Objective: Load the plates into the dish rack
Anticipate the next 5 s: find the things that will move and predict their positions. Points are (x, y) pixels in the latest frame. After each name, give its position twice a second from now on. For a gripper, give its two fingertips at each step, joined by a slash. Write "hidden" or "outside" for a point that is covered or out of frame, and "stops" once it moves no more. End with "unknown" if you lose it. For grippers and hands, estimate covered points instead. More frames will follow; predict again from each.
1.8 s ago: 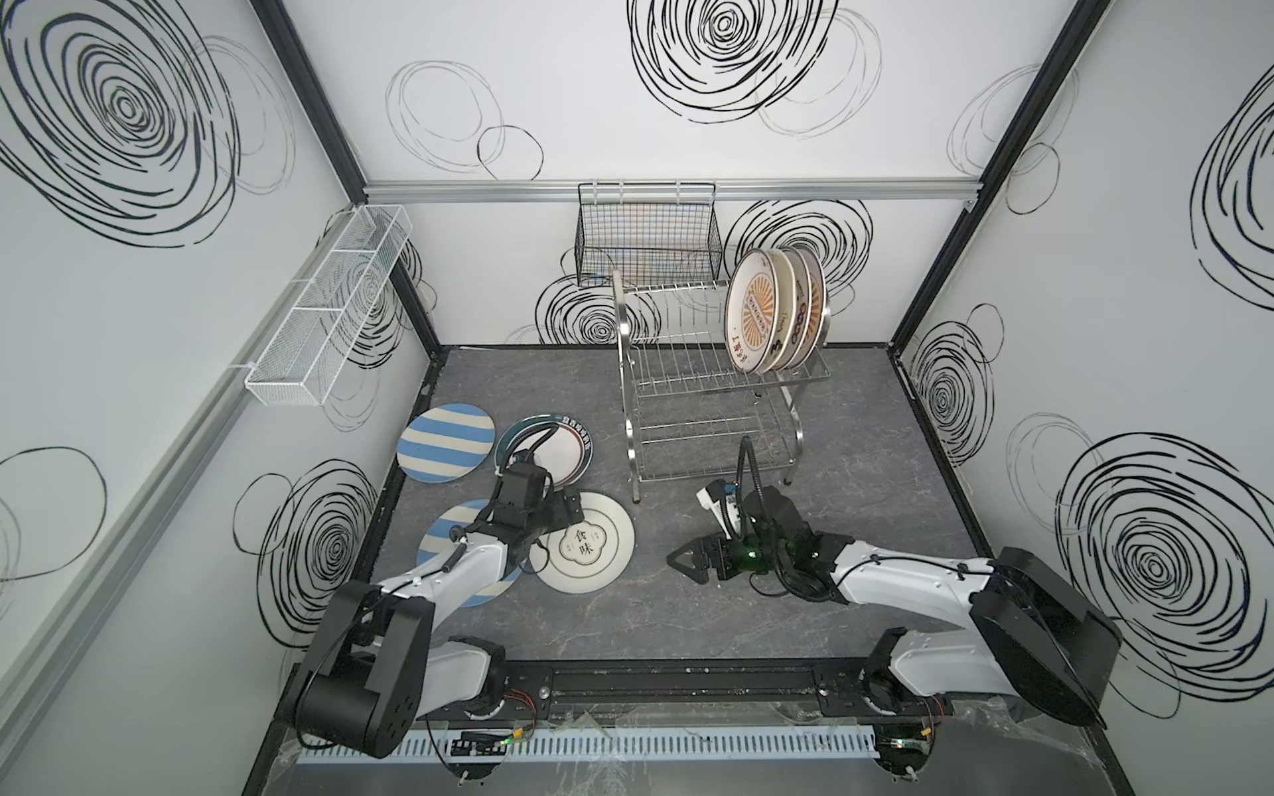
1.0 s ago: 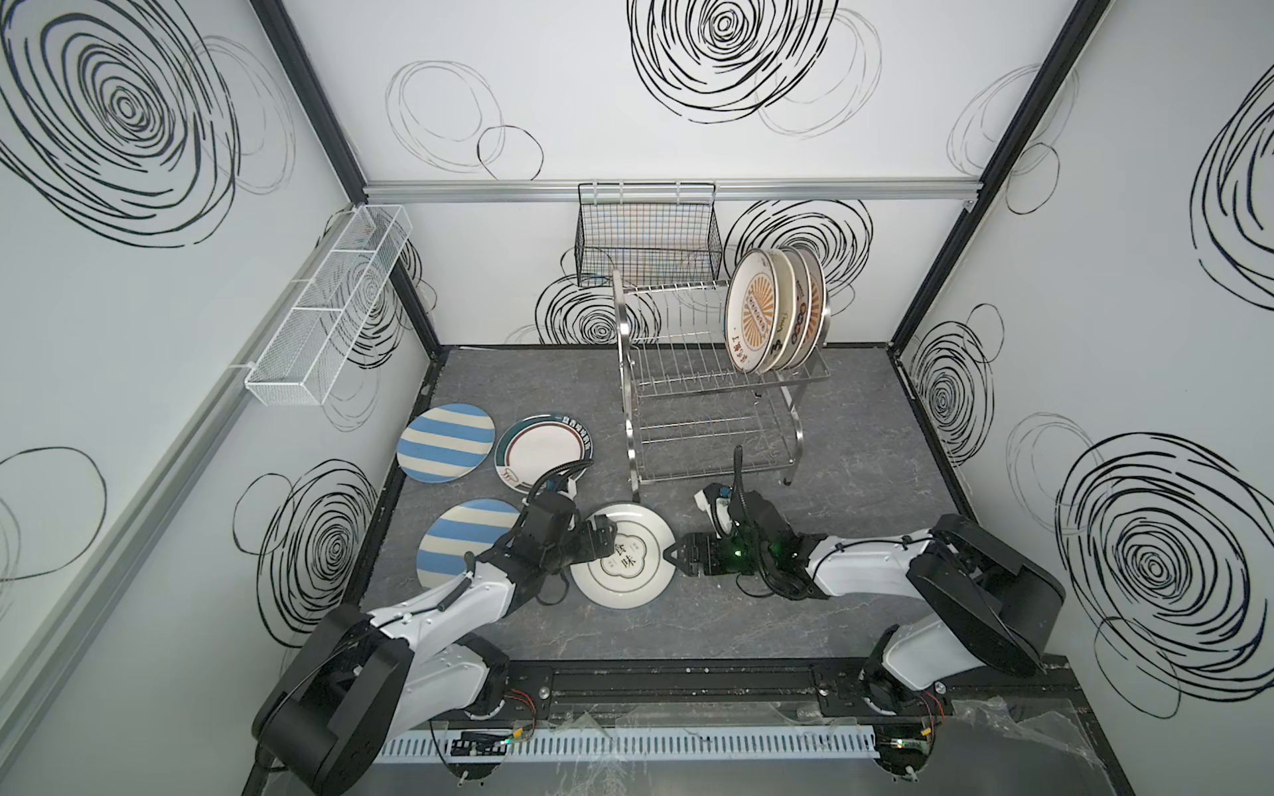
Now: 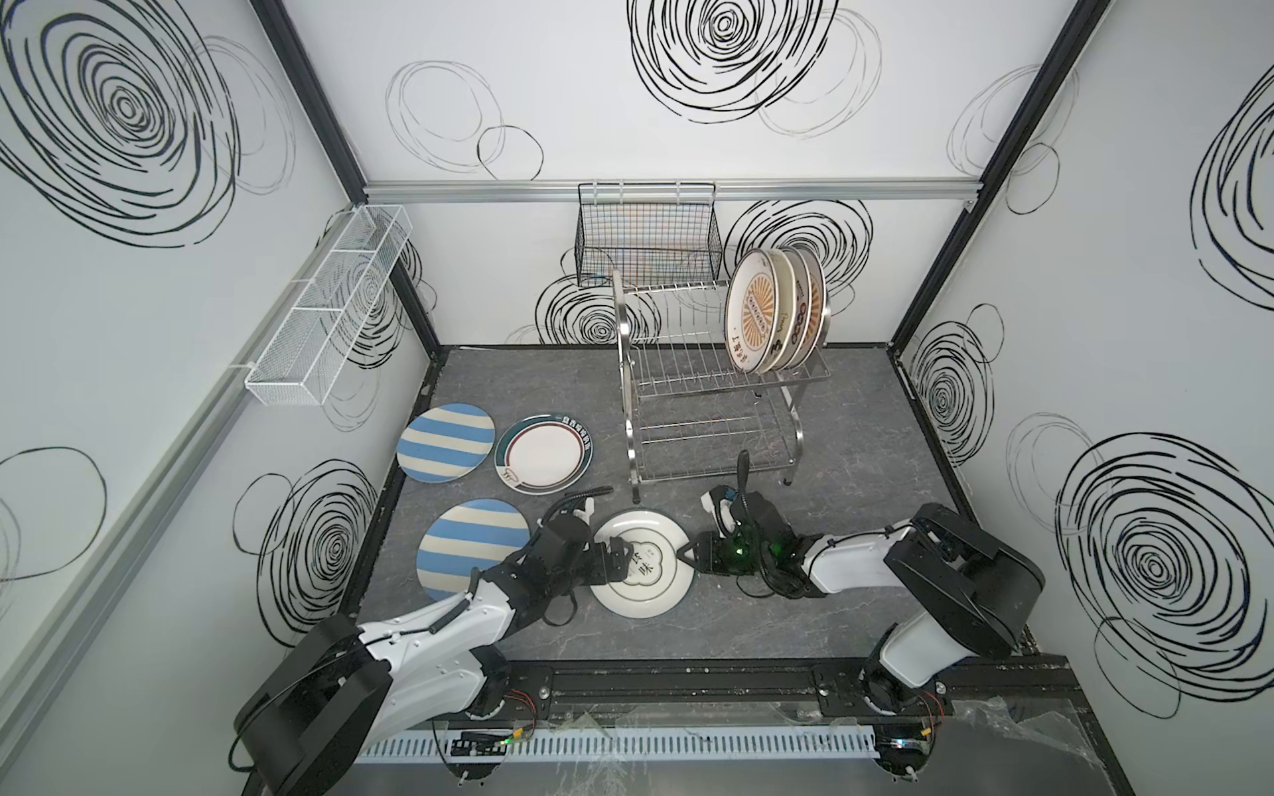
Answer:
white plate with black characters: (641, 563) (671, 528) (701, 494) (722, 455) (713, 388) (723, 298) (725, 287) (728, 287) (730, 291) (732, 298) (734, 305)
robot's left gripper: (597, 551)/(636, 549) (603, 558)/(643, 559) (600, 496)/(638, 495) (562, 480)/(600, 476) stops
robot's right gripper: (676, 556)/(685, 558) (687, 553)/(690, 553) (722, 532)/(725, 532) (778, 448)/(781, 448) (762, 384)/(765, 384) (770, 282)/(775, 282) (759, 286)/(764, 286) (757, 274)/(762, 274) (758, 278)/(762, 278) (759, 282)/(764, 282) (755, 291)/(760, 291)

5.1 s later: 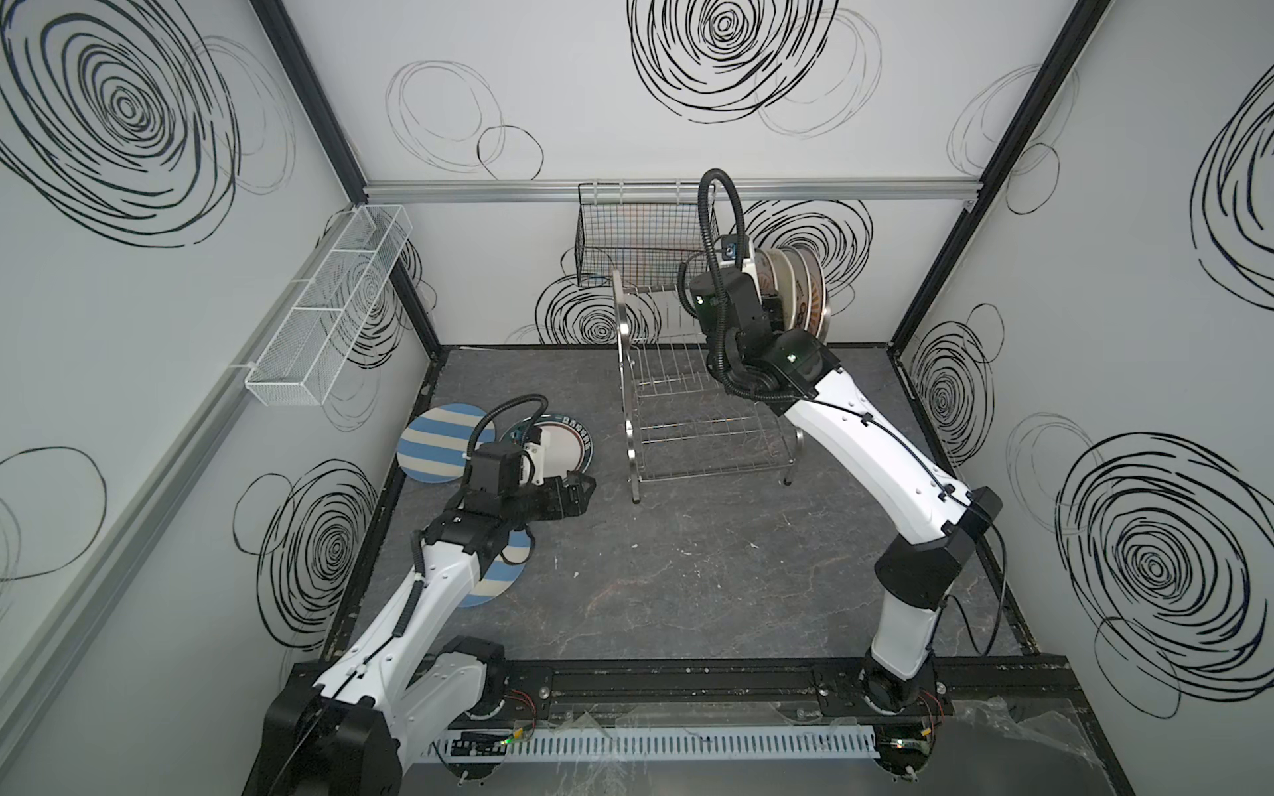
blue and white striped plate: (472, 551) (472, 551) (472, 551) (472, 551) (472, 551) (472, 551) (472, 551) (473, 551) (491, 552) (519, 552) (548, 553)
robot's left gripper: (557, 484)/(596, 483) (557, 484)/(596, 483) (557, 484)/(596, 482) (546, 482)/(585, 477) (528, 485)/(570, 475) (533, 525)/(576, 511) (521, 538)/(565, 521) (522, 547)/(565, 529) (546, 545)/(588, 531) (609, 555)/(649, 549) (538, 497)/(579, 480)
robot's right gripper: (752, 293)/(760, 292) (744, 294)/(763, 292) (740, 290)/(764, 288) (730, 282)/(761, 279) (681, 394)/(729, 355) (688, 503)/(718, 459) (687, 525)/(715, 485) (703, 509)/(728, 478) (712, 503)/(736, 477) (717, 504)/(743, 486) (707, 521)/(732, 502)

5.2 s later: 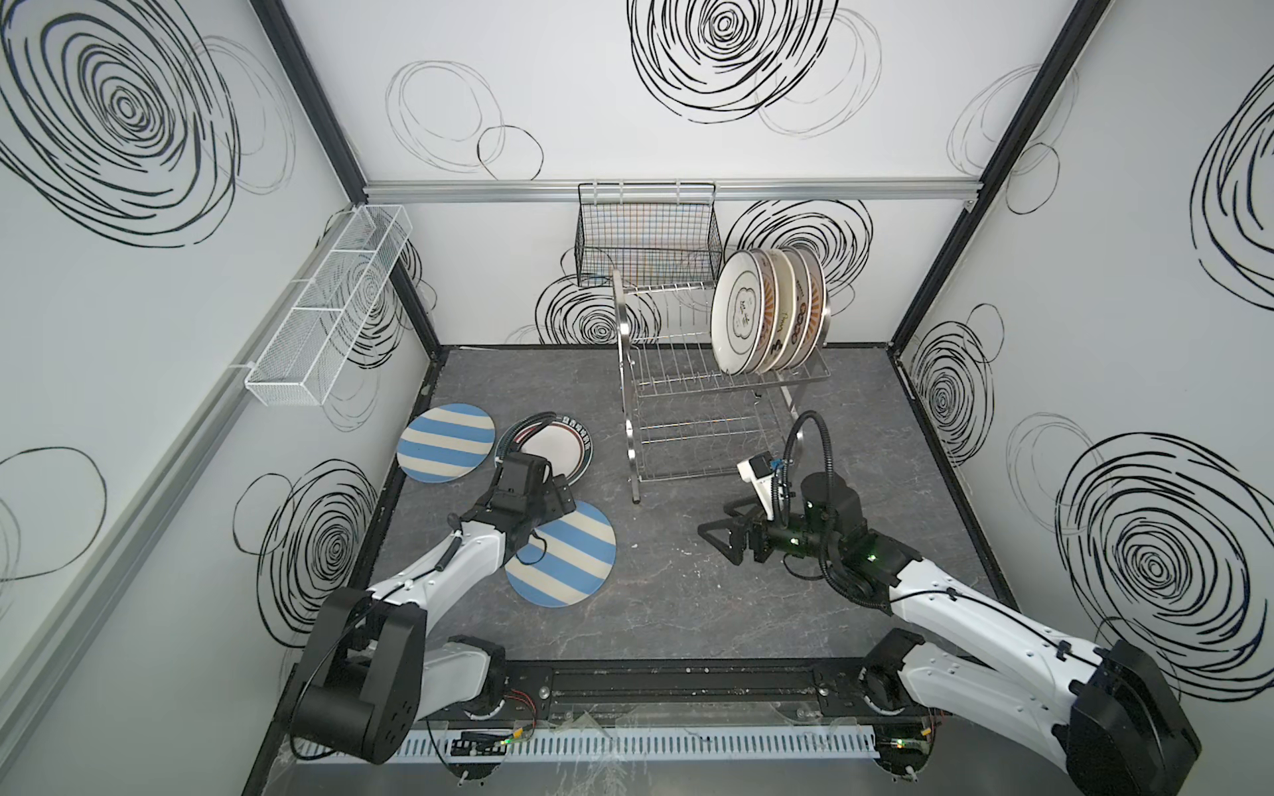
blue and white striped plate: (559, 553) (569, 557) (579, 561) (603, 571) (618, 576) (625, 576) (640, 558) (668, 515) (693, 451) (706, 353) (725, 285)
robot's left gripper: (525, 503)/(567, 486) (514, 517)/(554, 498) (538, 525)/(575, 507) (564, 540)/(599, 525) (576, 545)/(611, 532) (586, 546)/(622, 536) (591, 529)/(628, 521) (563, 464)/(600, 457) (544, 467)/(583, 463) stops
robot's right gripper: (698, 531)/(723, 510) (687, 543)/(712, 525) (673, 555)/(700, 549) (658, 564)/(680, 568) (648, 562)/(664, 566) (653, 564)/(660, 566) (660, 556)/(662, 557) (689, 524)/(691, 524) (732, 447)/(734, 446) (754, 329)/(758, 328) (748, 289)/(753, 288)

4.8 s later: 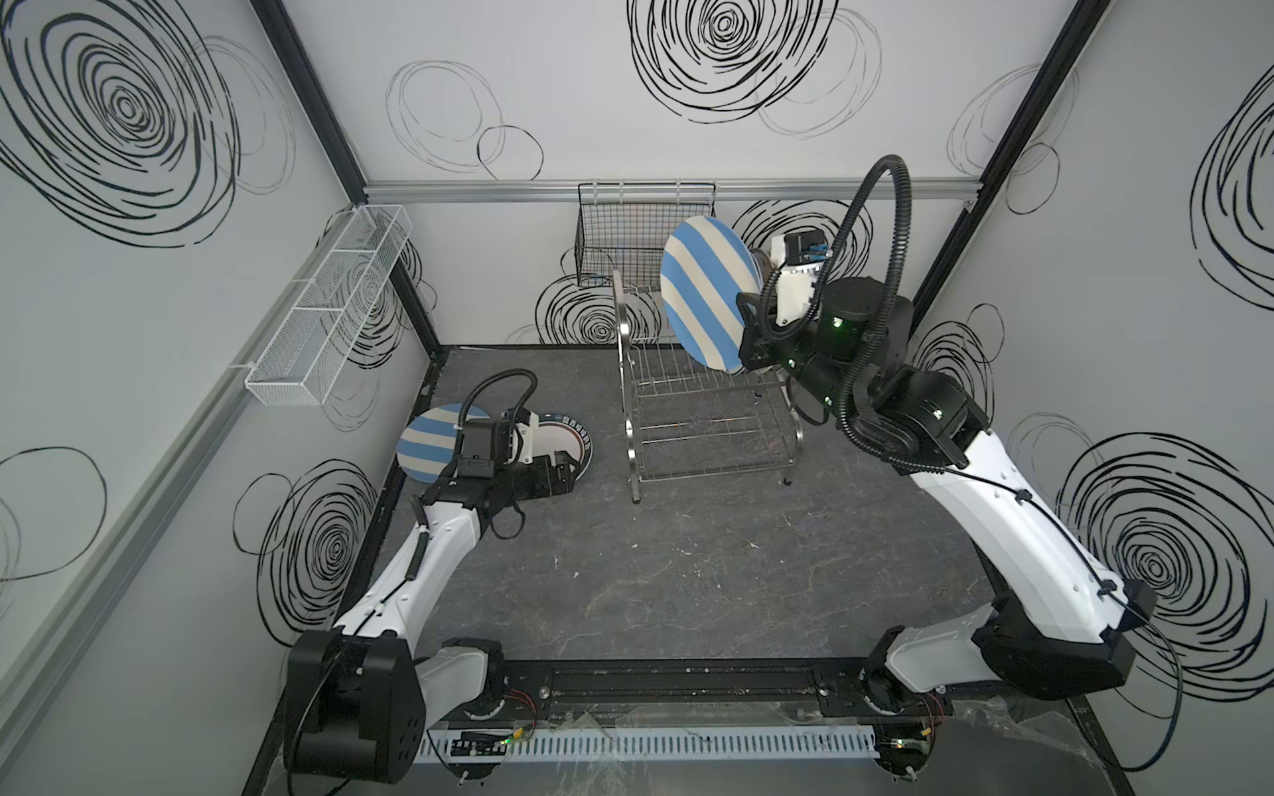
robot's right gripper: (743, 296)/(748, 295) (741, 293)/(746, 293) (741, 296)/(745, 296) (740, 290)/(744, 289) (738, 291)/(743, 291) (734, 302)/(739, 302) (724, 305)/(740, 304) (713, 293)/(749, 291) (690, 300)/(754, 290) (708, 359)/(765, 330) (722, 485)/(762, 444)

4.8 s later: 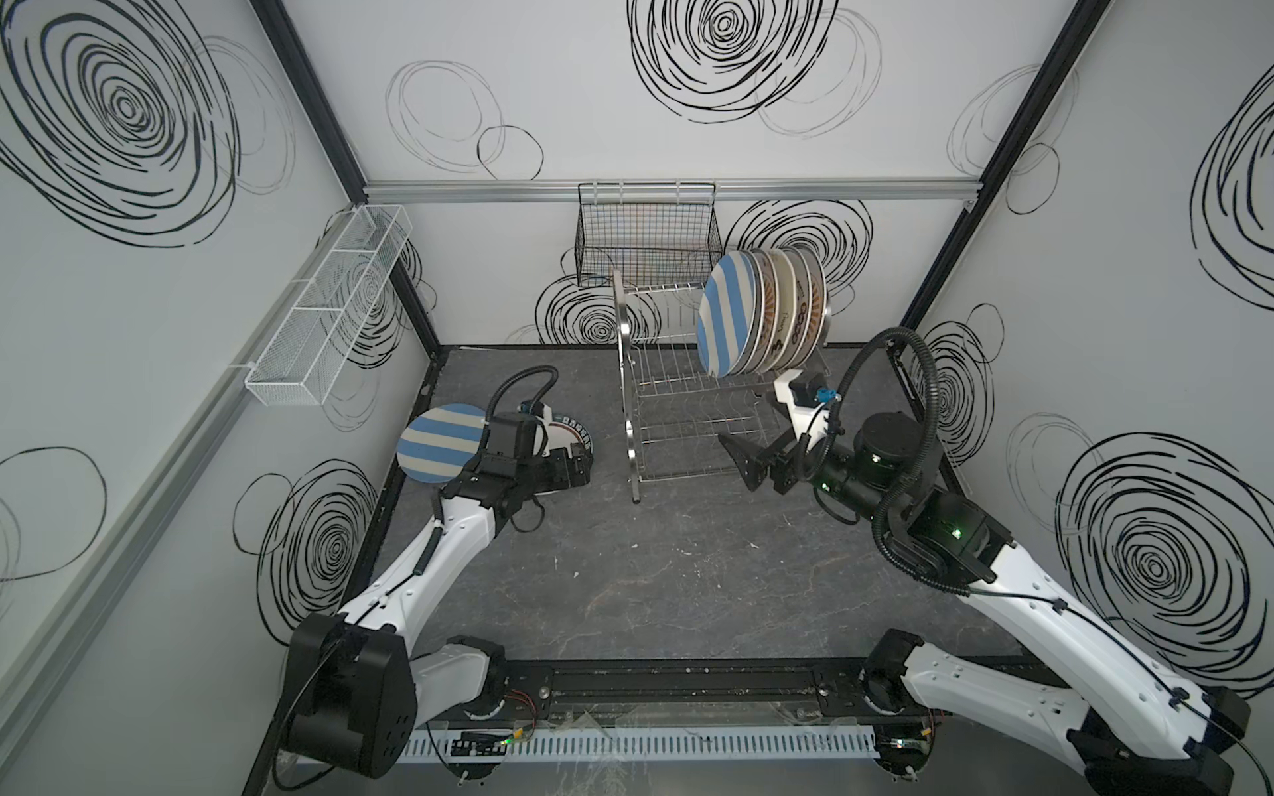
white plate with teal and red rim: (543, 454) (543, 454) (543, 454) (547, 458) (556, 469) (576, 505) (583, 517) (583, 517) (583, 517) (585, 524) (601, 541)
robot's left gripper: (551, 461)/(592, 456) (557, 454)/(597, 444) (563, 461)/(602, 451) (566, 466)/(605, 457) (578, 487)/(616, 479) (597, 533)/(636, 527) (575, 482)/(616, 474) (545, 461)/(585, 449) (563, 452)/(600, 441) (564, 461)/(601, 451) (566, 498)/(602, 487)
robot's right gripper: (718, 435)/(765, 397) (722, 516)/(755, 479) (726, 531)/(755, 495) (724, 534)/(752, 500) (721, 528)/(752, 500) (722, 525)/(752, 501) (694, 552)/(721, 537) (660, 562)/(688, 552) (661, 564)/(690, 554) (660, 565)/(690, 556) (649, 566)/(677, 562)

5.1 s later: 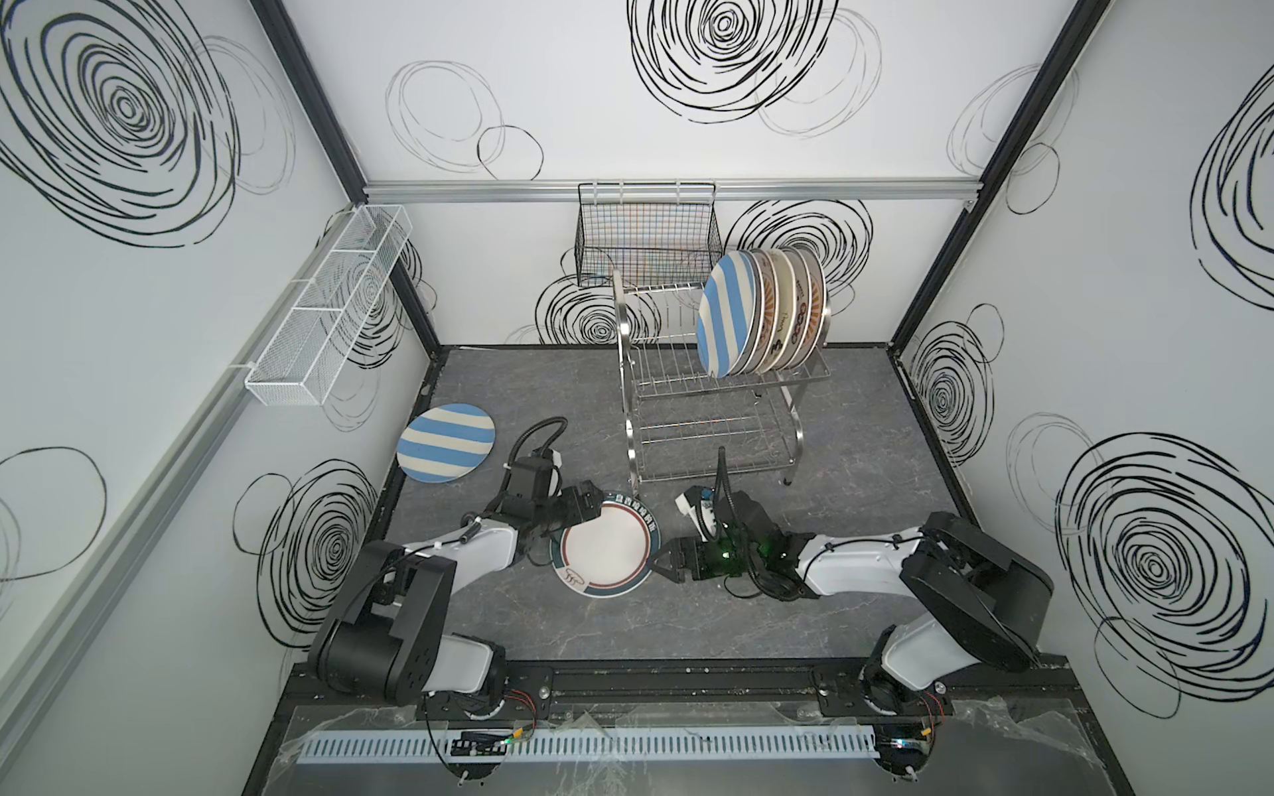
white plate with teal and red rim: (605, 545) (609, 551) (612, 551) (615, 550) (624, 542) (658, 506) (692, 471) (698, 380) (713, 291) (703, 278) (705, 285)
robot's left gripper: (570, 505)/(605, 493) (572, 525)/(607, 513) (575, 531)/(612, 522) (580, 533)/(617, 527) (578, 526)/(616, 520) (568, 469)/(604, 468) (552, 470)/(588, 467) (552, 472)/(588, 469) (553, 476)/(589, 472) stops
robot's right gripper: (647, 564)/(674, 561) (650, 550)/(674, 553) (641, 547)/(658, 550) (652, 551)/(657, 553) (663, 545)/(666, 546) (709, 522)/(712, 522) (747, 471)/(750, 471) (746, 372)/(750, 372) (767, 284)/(772, 284) (740, 288)/(746, 287) (736, 291)/(741, 290)

